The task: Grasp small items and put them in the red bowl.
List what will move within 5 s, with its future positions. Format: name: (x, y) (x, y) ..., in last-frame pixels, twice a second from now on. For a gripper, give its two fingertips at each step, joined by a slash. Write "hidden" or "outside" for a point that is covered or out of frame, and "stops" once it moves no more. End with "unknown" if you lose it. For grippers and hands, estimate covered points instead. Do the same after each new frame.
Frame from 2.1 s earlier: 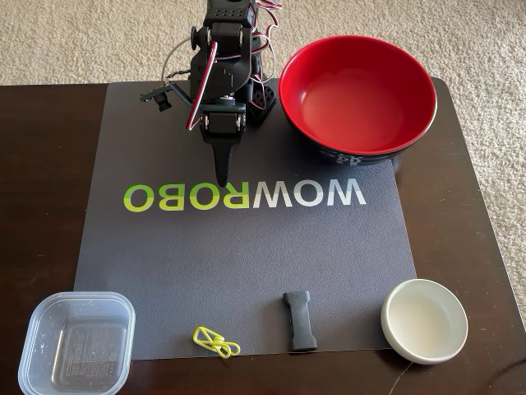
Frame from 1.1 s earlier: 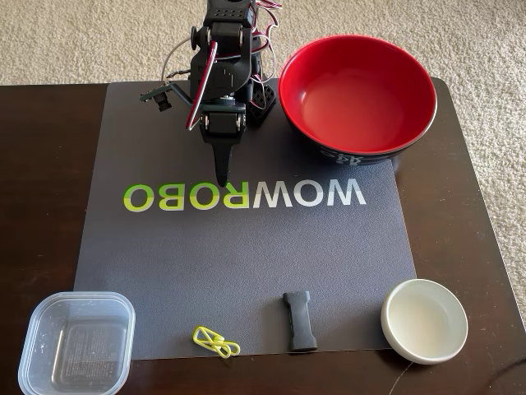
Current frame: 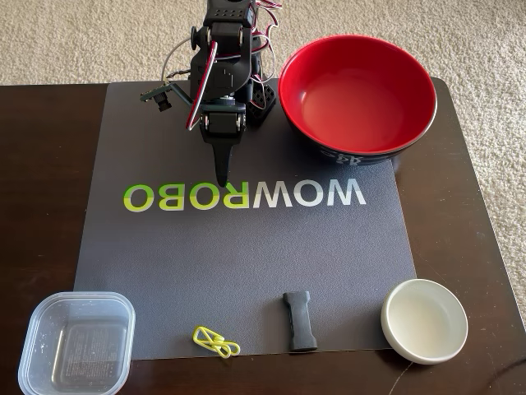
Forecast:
large red and black bowl: (358, 100) (358, 100) (358, 100) (358, 100) (358, 100) (358, 100) (358, 100) (363, 103) (376, 110) stops
black robot gripper: (223, 180)/(223, 186) (225, 181)/(225, 187) (229, 184)/(230, 190) (233, 178)/(243, 183) (244, 154)/(281, 149) (282, 155)/(321, 129) (307, 166)/(339, 136) (325, 173)/(348, 145) (324, 166)/(336, 146) (315, 154)/(329, 126) (350, 233)/(402, 227)

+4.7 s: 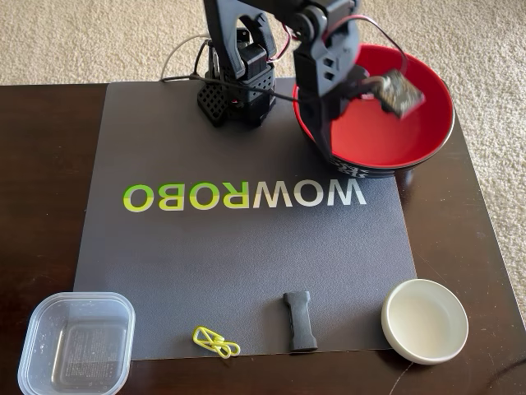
small white bowl: (424, 322) (424, 322) (425, 323) (423, 322) (399, 309) (417, 274) (361, 129) (362, 113) (362, 120) (362, 125) (362, 125)
black robot gripper: (329, 160)/(343, 120) (360, 270)/(432, 281) (380, 279)/(443, 286) (367, 290)/(398, 307) (363, 280)/(379, 292) (367, 253)/(377, 262) (324, 147)/(339, 135) (339, 130)/(353, 116) (295, 173)/(329, 185) (238, 224)/(283, 259) (233, 279)/(292, 294)

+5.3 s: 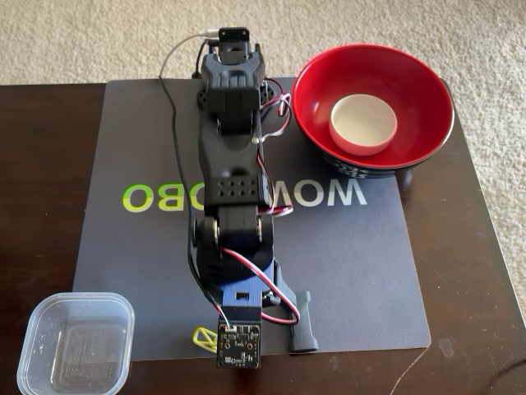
dark gray bone-shaped piece: (300, 322) hidden hidden (354, 285) (378, 174) (369, 154) stops
yellow wire clip: (216, 342) (216, 342) (216, 342) (216, 342) (216, 342) (216, 342) (216, 342) (216, 342) (216, 342) (219, 336) (228, 311)
black robot gripper: (229, 312)/(298, 315) (282, 315)/(333, 310) (289, 315)/(311, 314) (343, 279)/(364, 272) (368, 175)/(382, 163) (363, 145)/(384, 126) (344, 191)/(364, 179) (211, 290)/(226, 338) (203, 309)/(201, 363) (210, 309)/(209, 355) (247, 301)/(250, 315)

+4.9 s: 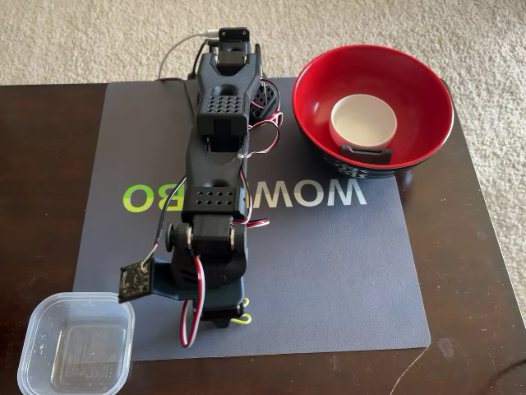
yellow wire clip: (228, 311) hidden (411, 121) (367, 156) hidden (360, 157) (360, 157) (360, 157) (360, 157) hidden (360, 157)
clear plastic container: (76, 346) (76, 346) (76, 346) (76, 346) (76, 346) (76, 346) (76, 346) (78, 336) (83, 303) (427, 187) (372, 129)
black robot gripper: (220, 311)/(222, 328) (352, 259)/(362, 263) (408, 134)/(420, 119) (373, 141)/(393, 118) (369, 179)/(438, 219) (90, 239)/(75, 290) (90, 271)/(76, 324) (104, 304)/(103, 314) (113, 268)/(113, 277) (373, 174)/(386, 171) (339, 134)/(352, 125)

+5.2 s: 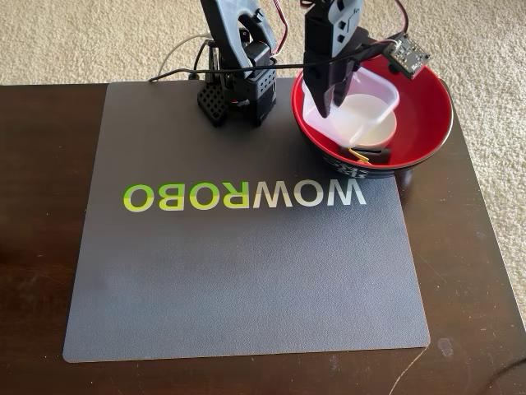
small white bowl: (362, 125) (362, 125) (362, 125) (362, 125) (362, 125) (362, 125) (365, 123) (367, 121) (370, 119) stops
clear plastic container: (349, 105) (339, 97) (339, 97) (339, 97) (339, 97) (339, 97) (341, 95) (343, 93) stops
black robot gripper: (325, 118)/(338, 106) (358, 141)/(420, 128) (282, 163)/(312, 171) (231, 178)/(239, 198) (221, 183)/(222, 200) (228, 189)/(245, 197) (229, 190)/(244, 197) (228, 191)/(236, 198) (227, 191)/(228, 199) (223, 191)/(223, 198) (218, 190)/(218, 197)

